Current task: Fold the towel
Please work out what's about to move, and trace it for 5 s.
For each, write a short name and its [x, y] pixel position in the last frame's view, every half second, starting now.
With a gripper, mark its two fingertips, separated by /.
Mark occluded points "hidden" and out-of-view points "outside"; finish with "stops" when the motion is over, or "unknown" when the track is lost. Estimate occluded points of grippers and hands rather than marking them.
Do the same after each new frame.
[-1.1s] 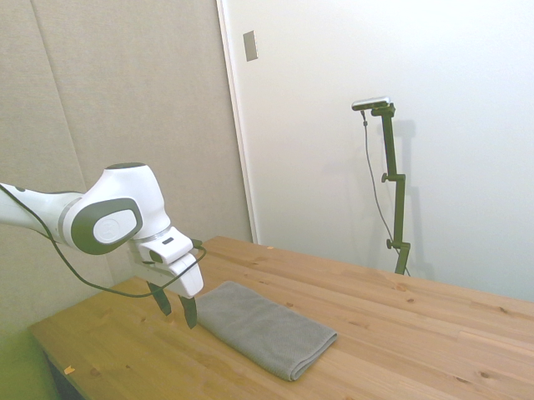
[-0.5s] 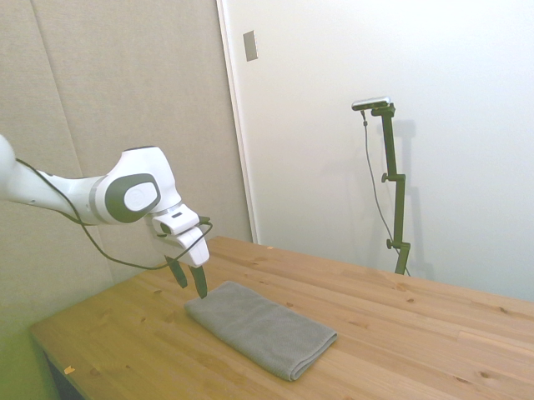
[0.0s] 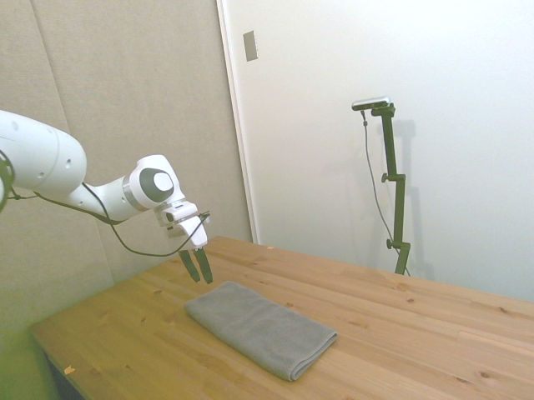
gray towel: [260, 328] [260, 328] [260, 328] [260, 328] [260, 328] [260, 328] [259, 326] [256, 311] [273, 312] [285, 324] [290, 330]
gripper: [211, 280]/[200, 279] [214, 284]/[205, 288] [217, 288]/[209, 293] [222, 290]/[214, 297] [225, 292]/[217, 299] [222, 295]/[217, 299] [220, 291]/[218, 292] [225, 264]/[224, 264] [258, 271]/[258, 271] [286, 297]/[286, 297] [297, 305]/[297, 305]

